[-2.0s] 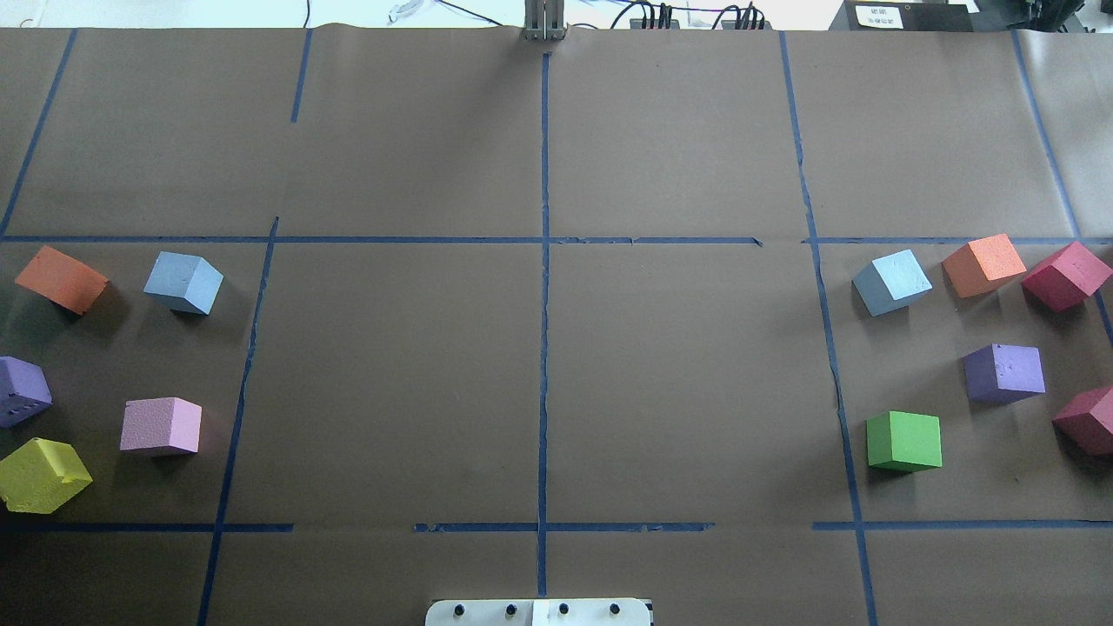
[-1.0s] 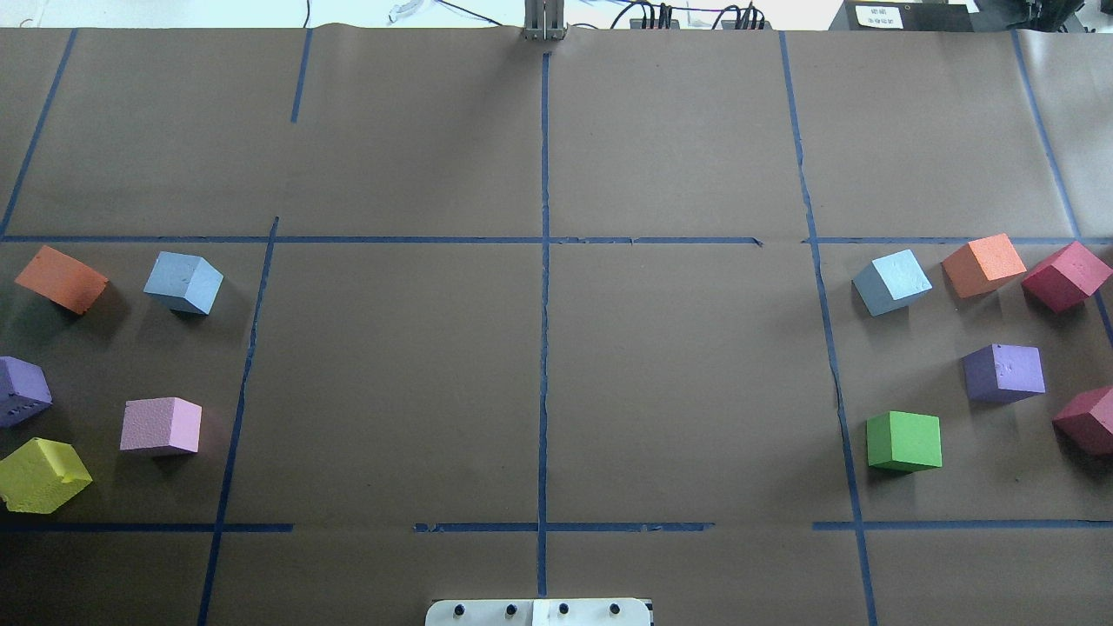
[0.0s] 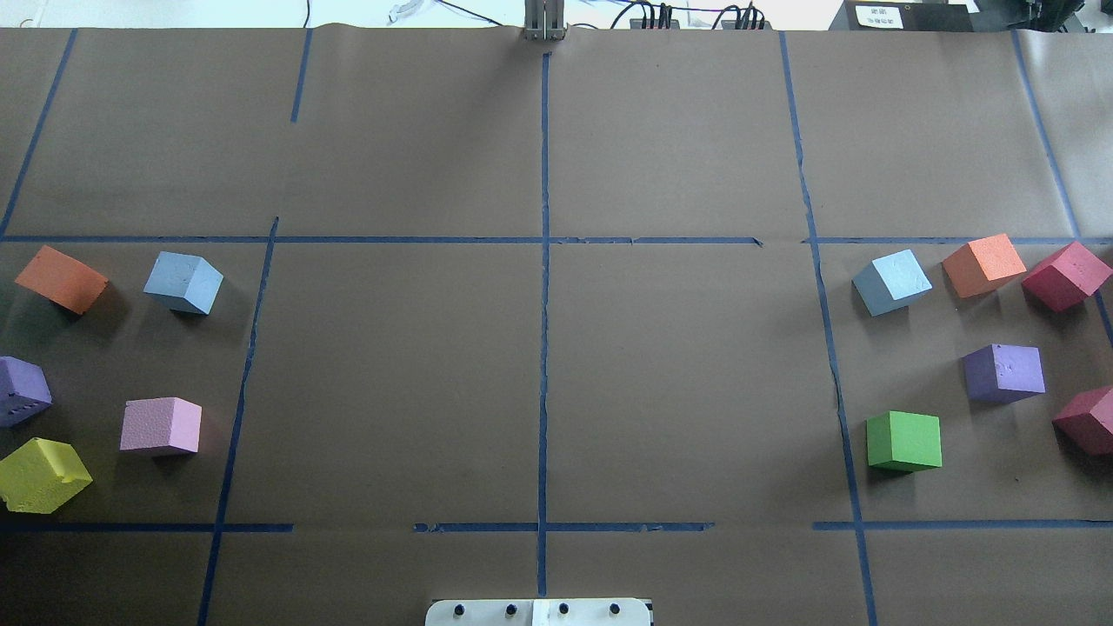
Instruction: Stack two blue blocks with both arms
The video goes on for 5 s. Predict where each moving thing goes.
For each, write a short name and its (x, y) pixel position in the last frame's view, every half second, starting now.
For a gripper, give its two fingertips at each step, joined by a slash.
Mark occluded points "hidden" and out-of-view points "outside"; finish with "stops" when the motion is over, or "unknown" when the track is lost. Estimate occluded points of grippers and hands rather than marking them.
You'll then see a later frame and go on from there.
light blue block: (892, 282) (892, 282) (892, 282) (892, 282) (892, 282) (886, 277) (816, 258) (672, 265) (570, 285) (554, 306) (549, 310)
robot's right gripper: outside outside (979, 267)/(1037, 256) (889, 273)/(946, 262) (864, 292)/(919, 278) (865, 292)/(905, 282) (792, 262)/(826, 255) (622, 272)/(659, 274) (541, 285)/(579, 292) (537, 307)/(574, 313) (533, 313)/(570, 318)

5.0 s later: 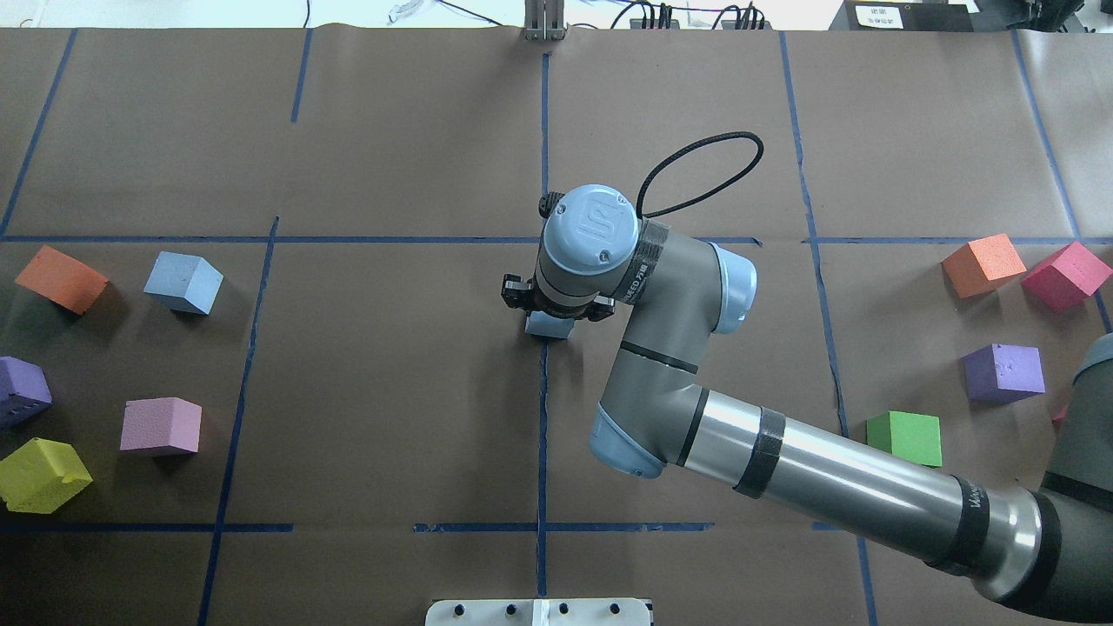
light blue block: (183, 282) (183, 282) (183, 282) (183, 282) (183, 282) (183, 282) (183, 282) (183, 282) (183, 282) (219, 271) (266, 258)
robot's left gripper: outside outside outside outside outside (59, 224)/(121, 244) (119, 246)/(177, 265) (137, 263)/(195, 279) (154, 270)/(211, 286) (160, 280)/(213, 295) (196, 267)/(230, 274)
robot's right gripper: (533, 312)/(570, 318) (525, 316)/(574, 319) (516, 300)/(580, 304) (564, 268)/(632, 274) (663, 241)/(733, 249) (753, 261)/(822, 259) (796, 274)/(863, 265) stops

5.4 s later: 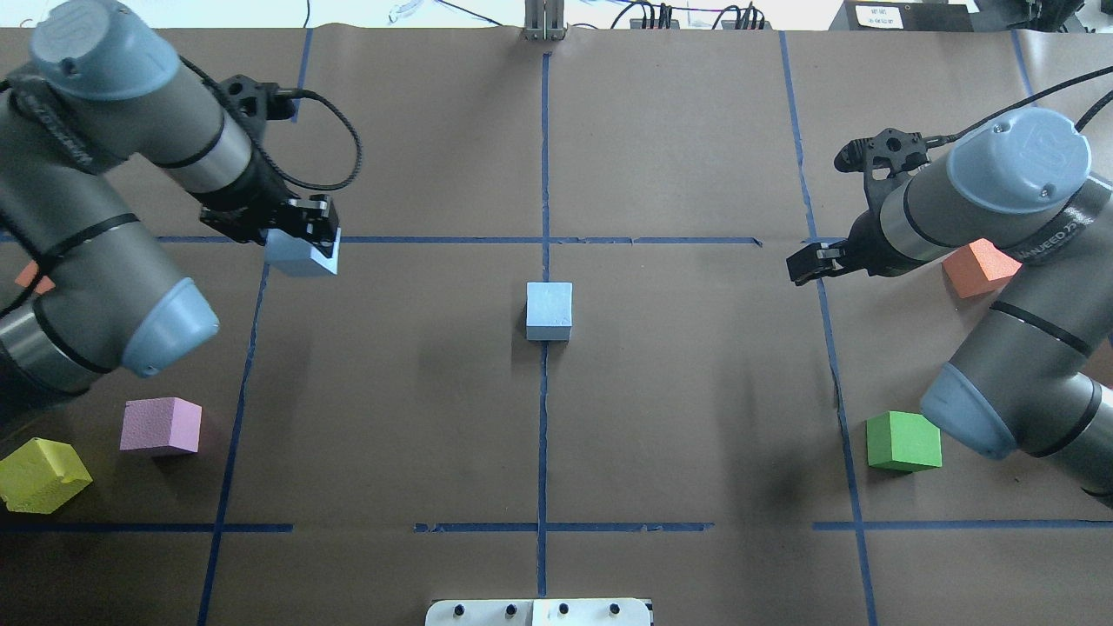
light blue block: (303, 247) (391, 263) (468, 277) (518, 286) (551, 292) stops
robot's left gripper: (290, 251)/(329, 251) (428, 279)/(468, 281) (504, 279)/(543, 279) (531, 291)/(569, 292) (531, 300)/(569, 301) (531, 301)/(568, 302) (532, 300)/(570, 301) (520, 297)/(582, 299) (517, 274)/(587, 274) (425, 219)/(501, 219) (195, 186)/(272, 200)
robot's right gripper: (799, 277)/(865, 268) (802, 279)/(869, 270) (802, 281)/(869, 272) (799, 283)/(866, 274) (799, 285)/(865, 276) (798, 287)/(864, 277) (796, 289)/(862, 279) (795, 290)/(861, 280) (795, 290)/(861, 280) (797, 284)/(863, 274) (862, 243)/(929, 235)

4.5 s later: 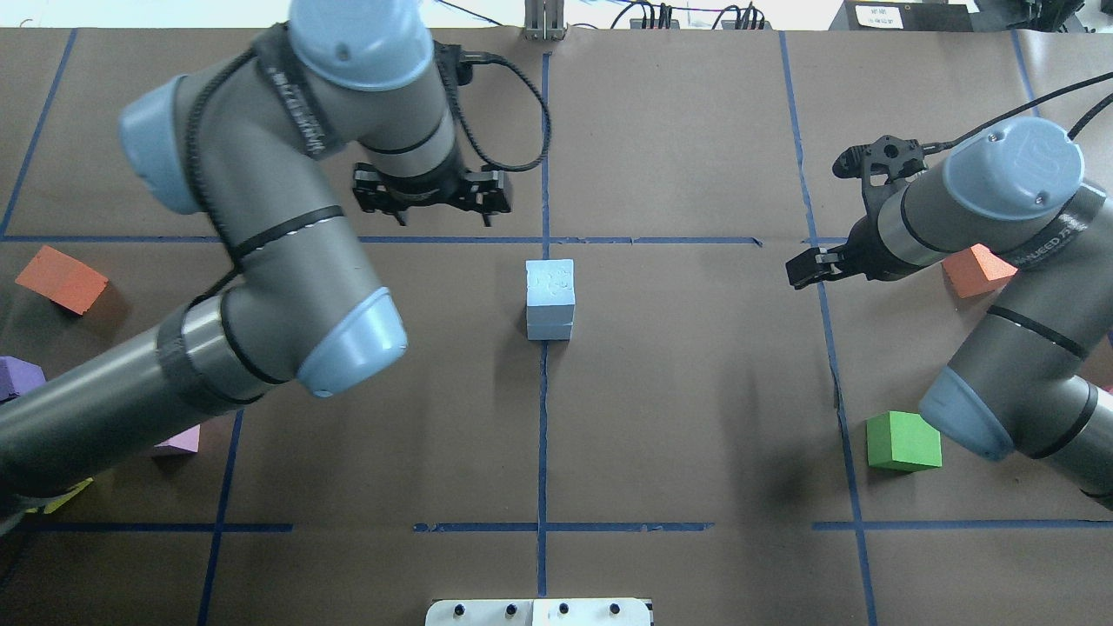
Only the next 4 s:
robot's left gripper: (410, 217)/(487, 218) (174, 183)/(250, 198) outside outside outside outside outside outside outside
robot's right gripper: (798, 281)/(865, 272) (872, 240)/(939, 232) (1045, 228)/(1108, 216) outside outside outside outside outside outside

